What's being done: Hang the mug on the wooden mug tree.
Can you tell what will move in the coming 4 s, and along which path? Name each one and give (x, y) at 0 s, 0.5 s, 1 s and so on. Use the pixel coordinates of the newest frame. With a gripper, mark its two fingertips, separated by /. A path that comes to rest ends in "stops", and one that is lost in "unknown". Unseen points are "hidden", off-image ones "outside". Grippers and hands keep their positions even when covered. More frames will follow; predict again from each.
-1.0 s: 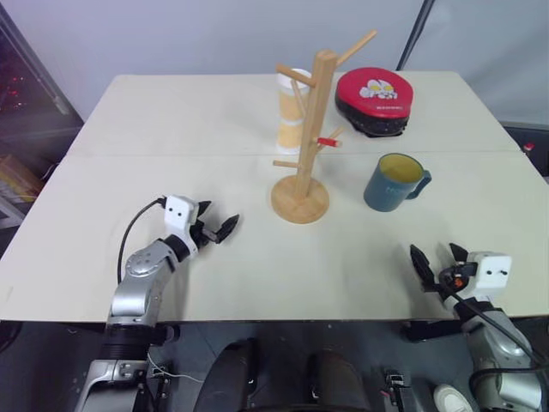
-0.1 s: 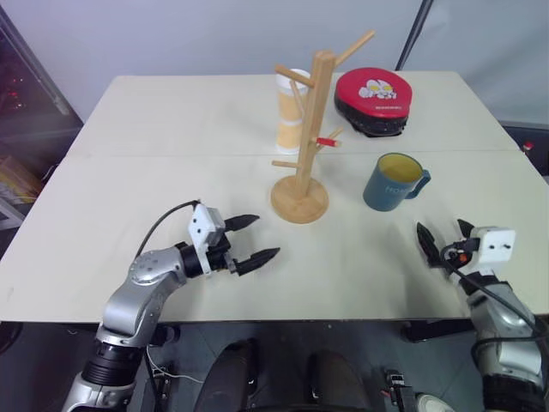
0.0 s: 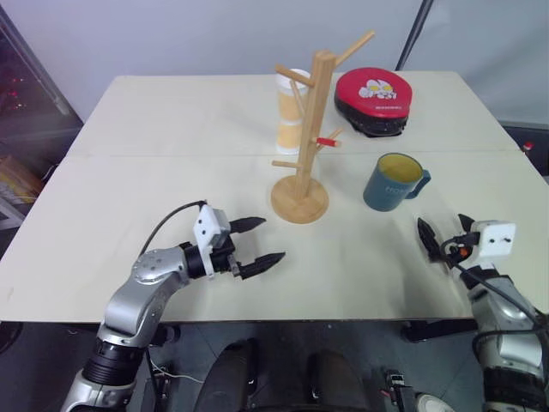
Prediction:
teal mug with yellow interior: (394, 182) (394, 182) (390, 180) (375, 188) (356, 197) (326, 191) (317, 173) stops
left gripper: (266, 220)/(286, 253) (274, 223)/(293, 258) (273, 223)/(292, 259) (268, 220)/(287, 255) (262, 216)/(281, 251) (249, 207)/(269, 239) (241, 197)/(262, 229) (245, 181)/(268, 217) (240, 176)/(263, 207)
right gripper: (419, 217)/(459, 214) (409, 195)/(449, 190) (406, 190)/(440, 180) (394, 188)/(416, 180) (381, 185)/(390, 179) (353, 167)/(355, 161) (344, 145)/(347, 140) (343, 148)/(346, 142) (370, 155)/(399, 128)

